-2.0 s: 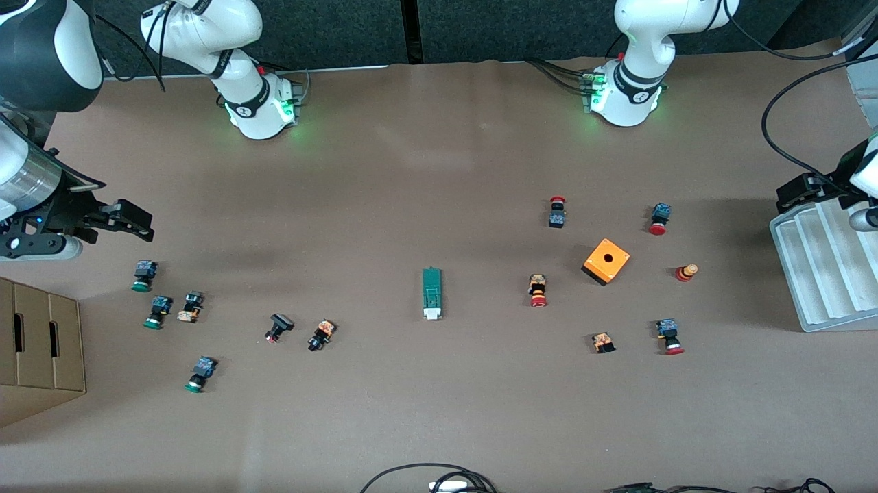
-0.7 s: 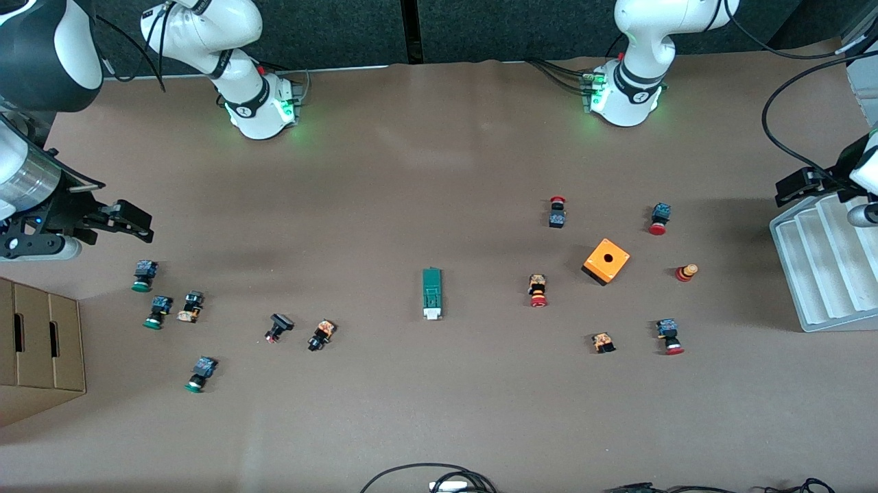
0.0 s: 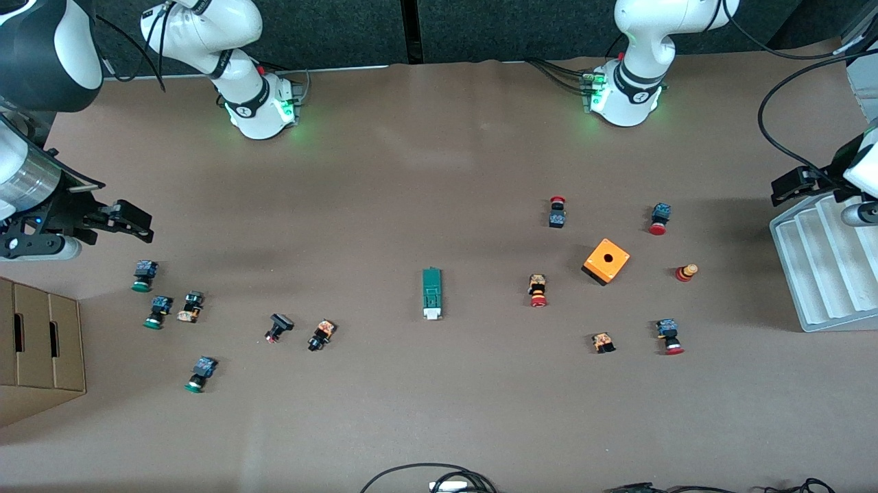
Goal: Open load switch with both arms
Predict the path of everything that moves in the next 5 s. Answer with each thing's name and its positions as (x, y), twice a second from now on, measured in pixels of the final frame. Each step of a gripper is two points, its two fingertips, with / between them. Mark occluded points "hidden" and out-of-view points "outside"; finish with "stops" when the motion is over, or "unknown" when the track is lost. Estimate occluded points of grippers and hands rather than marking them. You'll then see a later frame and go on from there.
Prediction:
robot's left gripper: (776, 202)/(833, 198) (776, 202)/(833, 198) (776, 201)/(833, 197) (769, 201)/(826, 198) (759, 199)/(815, 197) (688, 197)/(742, 193) (597, 194)/(650, 193) (512, 214)/(561, 210) (453, 233)/(498, 227) (426, 247)/(467, 243) (415, 253)/(453, 250)

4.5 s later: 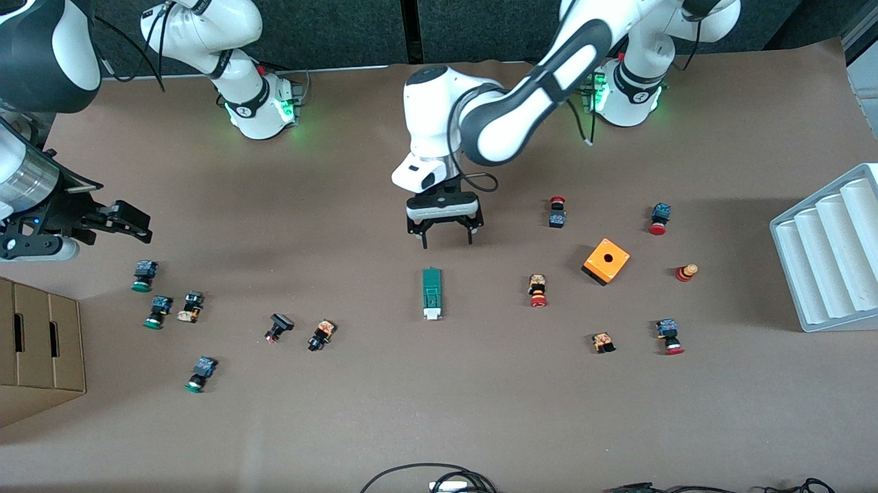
robot's left gripper: (427, 247)/(468, 242) (415, 253)/(453, 250) (412, 260)/(448, 260) (410, 266)/(445, 264) (417, 271)/(447, 270) (418, 272)/(443, 272) stops
robot's right gripper: (96, 242)/(148, 240) (96, 242)/(148, 241) (96, 242)/(148, 241) (99, 243)/(151, 241) (148, 250)/(195, 254) (221, 271)/(259, 289) (328, 282)/(350, 316) (403, 288)/(412, 327) (431, 299)/(434, 336) (431, 302)/(433, 333) (428, 298)/(429, 326)

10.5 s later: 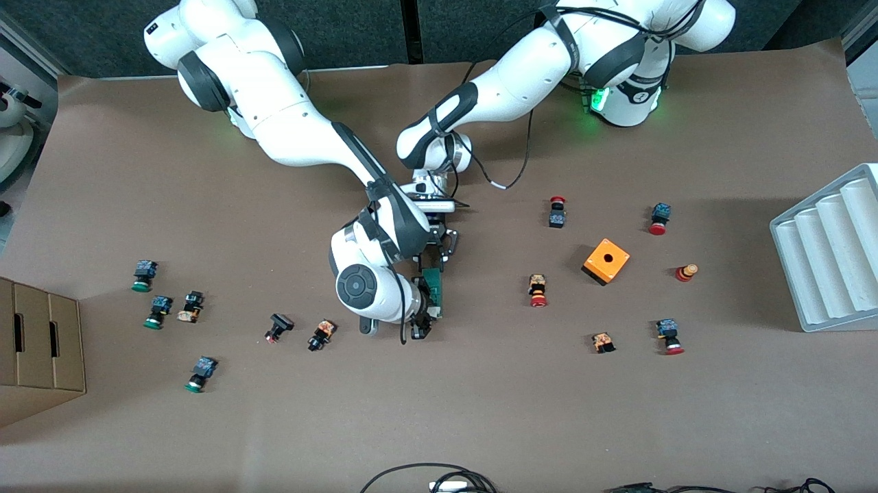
robot's right gripper: (432, 306)/(432, 318) (433, 303)/(433, 316) (433, 299)/(433, 313) (436, 291)/(437, 305) (435, 287)/(436, 301) (434, 282)/(435, 296) (433, 277)/(434, 291) (433, 270)/(434, 284) stops

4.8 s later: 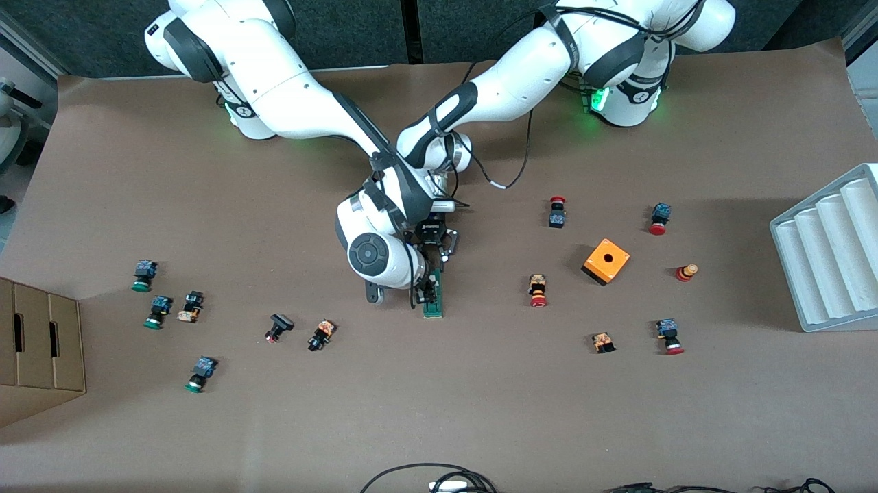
robot's left gripper: (420, 273)/(440, 273) (420, 273)/(440, 273) (420, 273)/(440, 273) (417, 271)/(442, 271) (410, 266)/(444, 266) (410, 259)/(443, 257) (412, 252)/(444, 252) (417, 242)/(447, 245) (432, 233)/(464, 243) (446, 224)/(483, 237) (497, 231)/(541, 250)
robot's right gripper: (429, 271)/(431, 284) (429, 272)/(431, 286) (404, 264)/(411, 299) (315, 263)/(340, 296) (230, 253)/(266, 272) (142, 245)/(187, 249) (85, 235)/(133, 232) stops

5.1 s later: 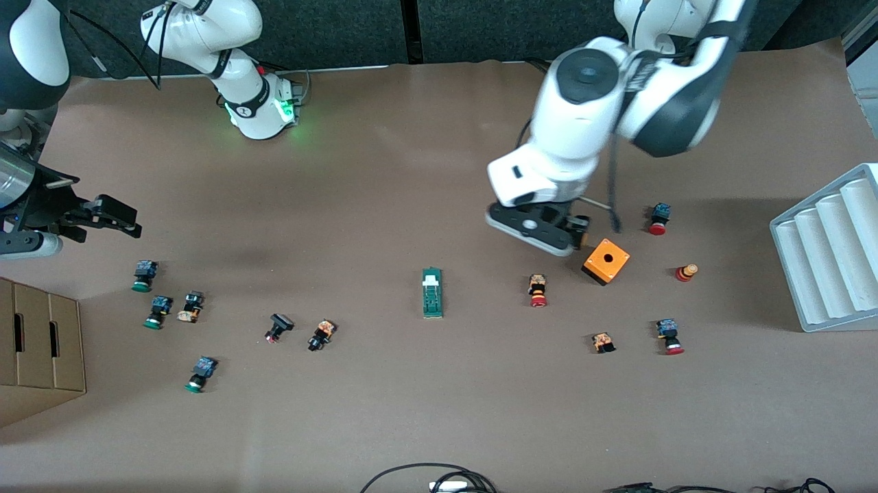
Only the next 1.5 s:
robot's left gripper: (512, 229)/(558, 250) (611, 231)/(665, 244) (657, 234)/(714, 243) (678, 228)/(735, 234)

